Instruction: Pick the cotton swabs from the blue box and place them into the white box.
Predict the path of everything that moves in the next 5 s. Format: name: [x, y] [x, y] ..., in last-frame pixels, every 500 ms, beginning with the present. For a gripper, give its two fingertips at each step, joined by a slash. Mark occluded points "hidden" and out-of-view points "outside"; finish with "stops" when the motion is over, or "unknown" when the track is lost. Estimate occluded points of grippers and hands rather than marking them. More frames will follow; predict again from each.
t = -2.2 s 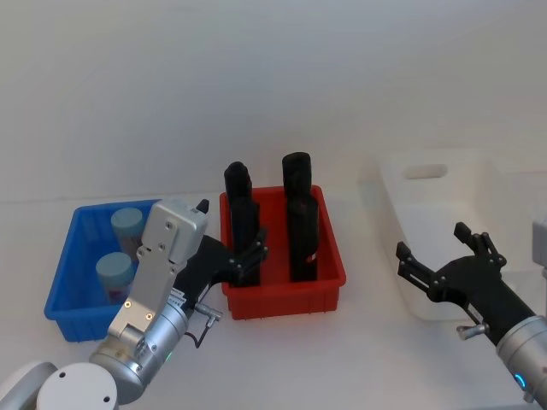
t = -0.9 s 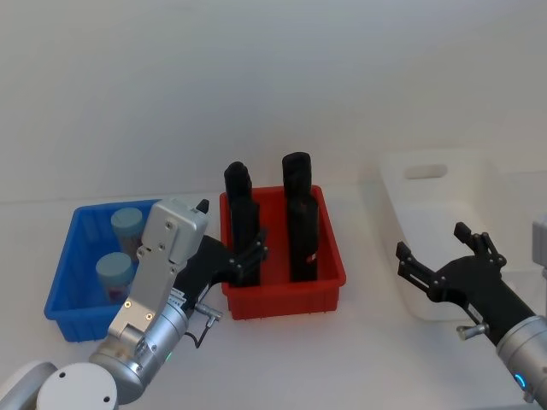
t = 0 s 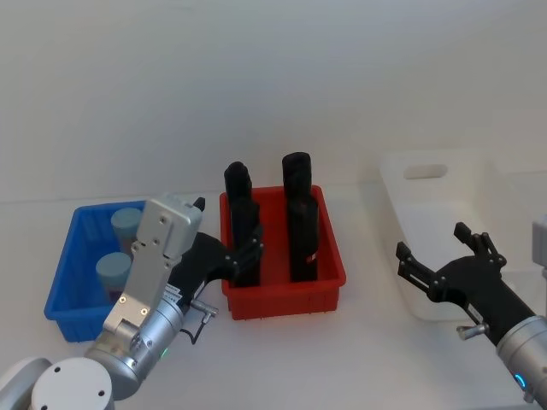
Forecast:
cotton swab jar with light blue lid: [117, 278] hidden hidden hidden [117, 278] [117, 277] [117, 277] [116, 275] [121, 262] [144, 234] [184, 210]
robot's left gripper: [200, 205]/[256, 231] [178, 209]/[232, 229] [145, 219]/[198, 231] [117, 234]/[169, 241] [99, 245]/[150, 251] [88, 250]/[138, 255] [84, 258]/[133, 260] [91, 261]/[127, 262] [98, 246]/[130, 248] [124, 206]/[157, 213] [167, 179]/[199, 190]

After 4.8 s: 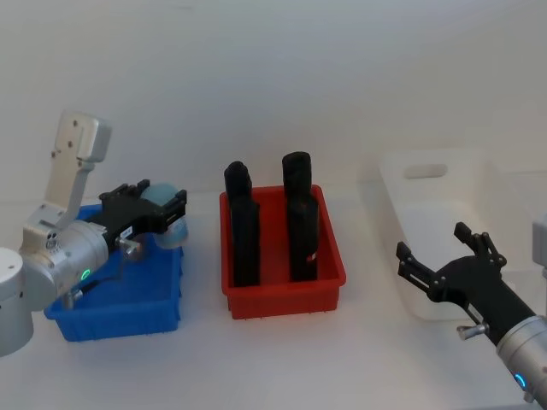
cotton swab jar with light blue lid: [165, 216] [213, 201] [252, 198] [266, 199] stops
robot's left gripper: [148, 188]/[180, 198] [199, 168]/[229, 183] [241, 163]/[269, 182] [257, 162]/[284, 184] [261, 163]/[288, 184] stops
robot's right gripper: [400, 248]/[456, 228] [400, 248]/[456, 228] [400, 248]/[456, 228] [400, 248]/[456, 228] [383, 249]/[437, 224] [332, 248]/[380, 214] [289, 246]/[333, 206] [270, 250]/[312, 207] [262, 248]/[303, 206] [255, 239]/[297, 197] [253, 225]/[283, 197]

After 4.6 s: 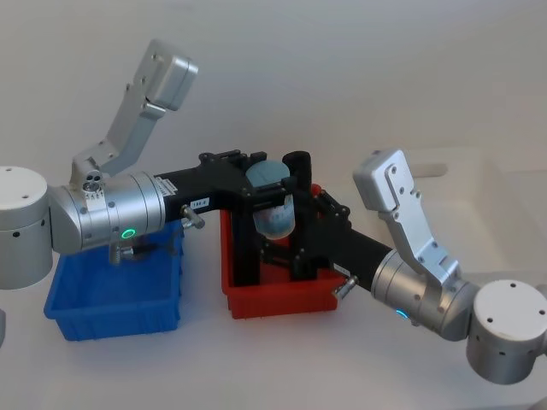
cotton swab jar with light blue lid: [271, 200] [269, 199] [266, 197] [280, 195] [317, 191] [375, 187] [435, 194] [451, 206] [459, 240] [466, 273] [467, 281]
robot's right gripper: [254, 237]/[296, 196] [253, 223]/[280, 197] [248, 222]/[274, 196] [252, 220]/[280, 195] [289, 215]/[318, 192] [360, 206]/[391, 188] [419, 211]/[452, 197] [430, 215]/[462, 202] [427, 221]/[461, 208] [418, 228]/[467, 208] [419, 226]/[468, 206]

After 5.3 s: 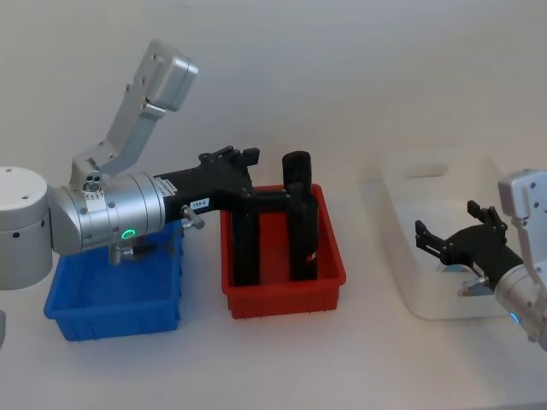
robot's left gripper: [255, 158]/[295, 191] [246, 168]/[290, 202] [233, 181]/[280, 213] [219, 194]/[270, 224] [206, 207]/[261, 233] stops
robot's right gripper: [419, 226]/[468, 206] [413, 233]/[464, 213] [404, 243]/[458, 223] [400, 248]/[456, 228] [400, 248]/[456, 228] [400, 248]/[456, 228] [398, 245]/[452, 225] [381, 238]/[433, 216] [351, 235]/[398, 210] [322, 238]/[364, 210] [301, 241]/[339, 212]

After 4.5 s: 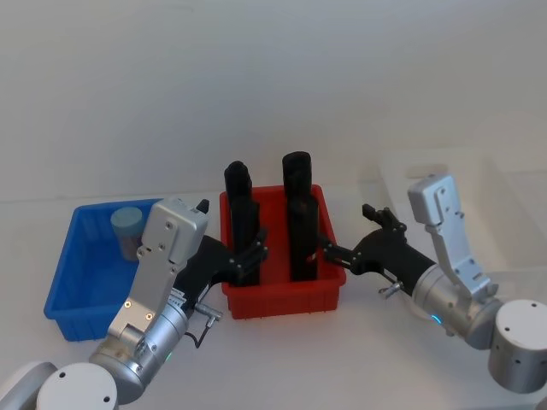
cotton swab jar with light blue lid: hidden hidden hidden [467, 280] [467, 280] hidden hidden [467, 280] [467, 280] [474, 274] [483, 276]
black folded umbrella: [303, 238] [303, 238] [303, 238] [303, 238] [300, 235] [311, 211] [344, 182] [403, 167] [445, 172] [432, 248] [442, 258]
robot's right gripper: [320, 238]/[362, 210] [299, 241]/[338, 212] [290, 242]/[326, 213] [284, 237]/[311, 214] [287, 227]/[303, 213] [299, 199]/[316, 186] [334, 171]/[355, 159] [394, 155]/[417, 145] [434, 158]/[459, 150] [431, 170]/[470, 157] [422, 178]/[477, 158]

